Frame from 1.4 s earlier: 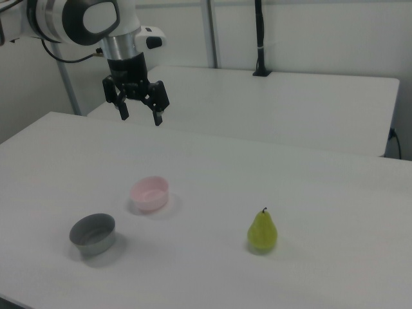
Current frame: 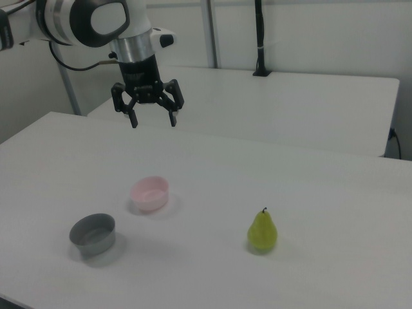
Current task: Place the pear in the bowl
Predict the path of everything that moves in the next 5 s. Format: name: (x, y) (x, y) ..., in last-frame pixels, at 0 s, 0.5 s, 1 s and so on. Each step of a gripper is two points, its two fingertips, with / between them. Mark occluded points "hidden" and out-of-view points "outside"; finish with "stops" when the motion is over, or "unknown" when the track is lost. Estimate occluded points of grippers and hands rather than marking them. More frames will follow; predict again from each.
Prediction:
green pear: (263, 232) (263, 232) (263, 232) (263, 232) (263, 232) (258, 224) (249, 210) (238, 194) (206, 165) (156, 131) (130, 121)
gripper: (174, 125)/(138, 126) (214, 137)/(176, 140) (255, 167)/(218, 169) (274, 204)/(239, 203) (280, 226)/(245, 225) (277, 232)/(252, 230) (273, 230)/(249, 228) (252, 197)/(227, 194) (218, 167)/(194, 163) (158, 116)/(135, 114) (143, 120)/(121, 119)

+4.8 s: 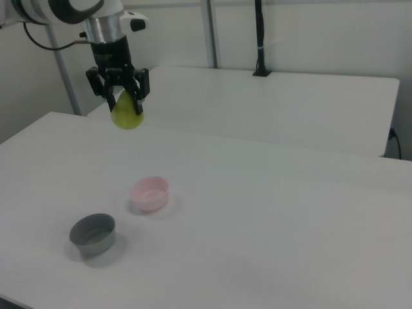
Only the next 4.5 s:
green pear: (127, 111) (135, 136) (142, 160) (144, 173) (146, 184) (148, 187) stops
gripper: (139, 113)/(117, 111) (148, 135)/(127, 134) (152, 162)/(133, 161) (155, 176)/(137, 174) (156, 189)/(138, 188) (162, 186)/(137, 184) (161, 168)/(135, 165) (159, 145)/(131, 141) (163, 129)/(135, 122) (167, 123)/(136, 116)

